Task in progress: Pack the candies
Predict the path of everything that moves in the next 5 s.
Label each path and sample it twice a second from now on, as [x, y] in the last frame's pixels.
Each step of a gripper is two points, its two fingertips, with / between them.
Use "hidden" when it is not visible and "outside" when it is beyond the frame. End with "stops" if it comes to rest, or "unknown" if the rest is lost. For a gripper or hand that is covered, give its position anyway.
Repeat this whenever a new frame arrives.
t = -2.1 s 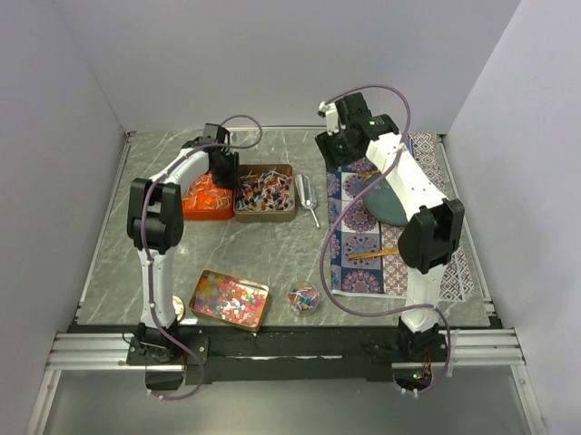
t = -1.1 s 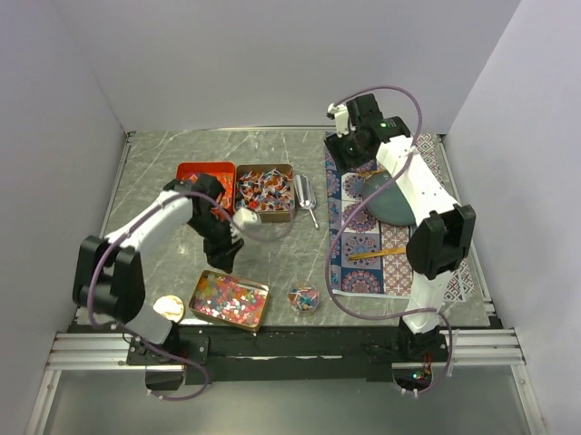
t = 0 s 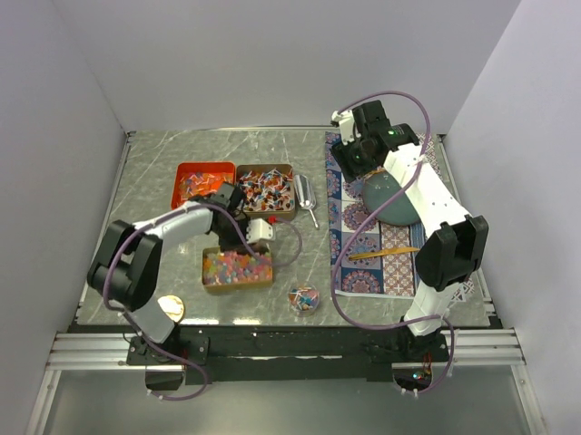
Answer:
gold tin of colorful candies: [237, 269] [236, 248] [236, 247] [236, 247] [236, 247] [237, 247] [241, 245] stops
round gold lid: [168, 309] [168, 309] [168, 309] [168, 309] [171, 308] [187, 302] [196, 294] stops
robot's left gripper: [239, 246]/[239, 250] [244, 204]/[244, 221] [191, 212]/[200, 230] [143, 278]/[154, 302] [158, 279]/[167, 306] [197, 261]/[204, 287] [204, 184]/[221, 210] [120, 220]/[147, 212] [89, 246]/[103, 225] [82, 239]/[97, 218] [83, 240]/[99, 220]
robot's right gripper: [346, 178]/[363, 168] [347, 179]/[363, 169] [343, 239]/[351, 223] [321, 243]/[326, 221] [303, 226]/[309, 203] [308, 227]/[316, 204] [299, 229]/[304, 204] [214, 260]/[204, 235] [205, 297]/[191, 274] [200, 305]/[187, 279] [201, 309]/[187, 283]

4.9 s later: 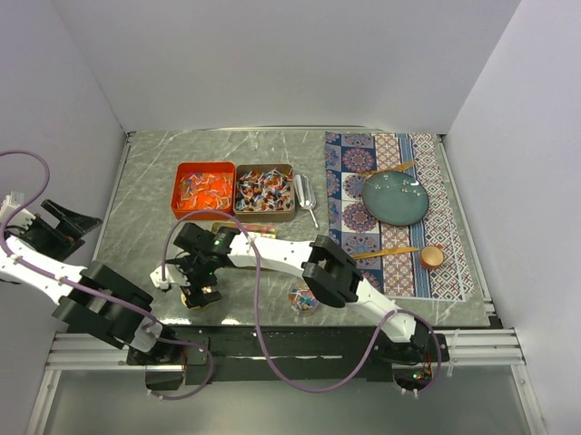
round gold lid: [196, 294] [196, 294] [226, 290] [286, 287] [309, 288] [305, 292] [304, 296] [303, 296] [307, 294] [312, 287] [315, 282]
small glass candy jar: [304, 299] [304, 299] [304, 299] [304, 299] [304, 299] [304, 299] [304, 299] [304, 299] [307, 298] [311, 291] [314, 286]
robot's left gripper: [83, 239]/[99, 219] [86, 241]/[103, 222] [119, 207]/[141, 203] [179, 170]/[200, 172] [197, 191]/[218, 193] [198, 197]/[220, 198] [198, 197]/[220, 198] [200, 203]/[221, 204] [208, 205]/[228, 209] [243, 231]/[260, 249] [271, 279]/[286, 305]
robot's right gripper: [201, 307]/[187, 281] [202, 313]/[189, 288] [219, 302]/[209, 277] [280, 271]/[273, 241] [315, 302]/[306, 273] [309, 307]/[298, 279] [308, 309]/[296, 282] [308, 311]/[296, 284] [311, 313]/[301, 284] [316, 306]/[310, 276] [315, 299]/[313, 270]

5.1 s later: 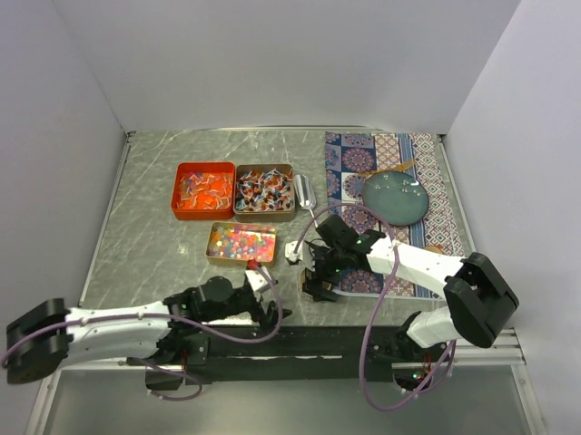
robot's left gripper: [278, 282]/[292, 310] [288, 290]/[301, 318] [298, 279]/[313, 305] [305, 275]/[320, 301] [312, 274]/[325, 296] [313, 276]/[327, 299] [311, 287]/[321, 311] [307, 289]/[316, 313] stops
robot's right gripper: [313, 299]/[313, 271] [308, 297]/[311, 269] [322, 305]/[326, 277] [325, 304]/[329, 276] [351, 299]/[355, 269] [339, 276]/[336, 244] [332, 281]/[323, 255] [310, 285]/[310, 284] [314, 286]/[314, 286] [330, 267]/[327, 243] [336, 296]/[319, 268]

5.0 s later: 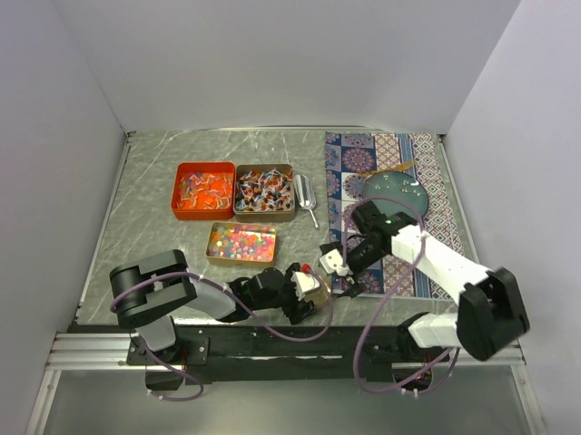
robot's right gripper: [336, 296]/[319, 267] [327, 303]/[306, 277] [327, 298]/[304, 274] [331, 298]/[308, 276] [340, 300]/[319, 275] [364, 306]/[347, 277] [345, 292]/[327, 266] [337, 291]/[314, 268] [335, 298]/[309, 278] [332, 298]/[308, 277] [327, 296]/[308, 274]

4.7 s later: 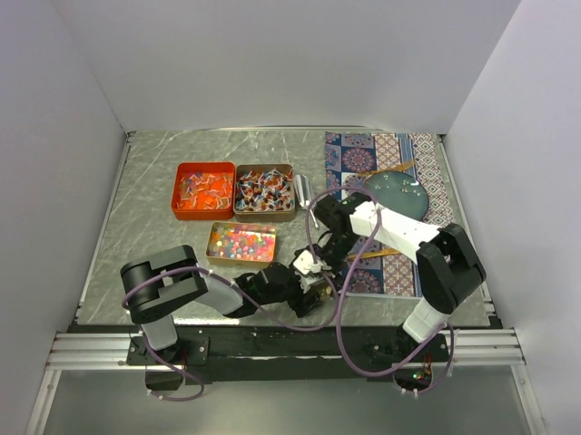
robot's right gripper: [330, 296]/[306, 275] [326, 297]/[311, 274] [327, 303]/[316, 274] [349, 288]/[340, 259] [345, 280]/[325, 255] [336, 288]/[311, 267] [335, 292]/[309, 272] [330, 293]/[309, 271] [323, 300]/[311, 274] [320, 303]/[316, 275] [348, 298]/[343, 266]

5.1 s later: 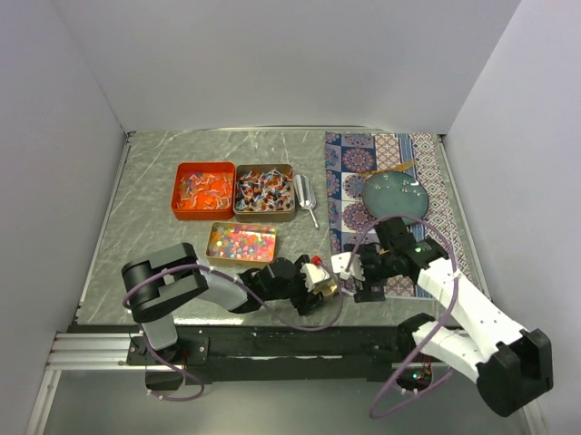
round gold lid: [324, 283] [324, 282] [324, 282] [324, 282] [323, 283] [315, 286] [311, 286] [310, 285] [311, 284] [314, 286] [312, 290]
small glass candy jar: [322, 287] [322, 286] [322, 286] [322, 286] [321, 287] [313, 290] [309, 291] [308, 290] [310, 289] [312, 290] [311, 294]
robot's left gripper: [313, 278]/[322, 302] [314, 279]/[323, 303] [314, 279]/[323, 303] [314, 279]/[323, 303] [313, 279]/[322, 303] [305, 282]/[314, 307] [300, 283]/[309, 308] [299, 283]/[308, 307] [301, 279]/[311, 302] [307, 277]/[317, 301] [301, 285]/[309, 314]
robot's right gripper: [357, 296]/[351, 264] [356, 276]/[341, 249] [343, 291]/[322, 267] [333, 293]/[312, 270] [332, 295]/[313, 272] [321, 300]/[303, 276] [312, 301]/[299, 275] [308, 303]/[296, 273] [312, 296]/[297, 268] [325, 275]/[306, 250] [340, 257]/[325, 230]

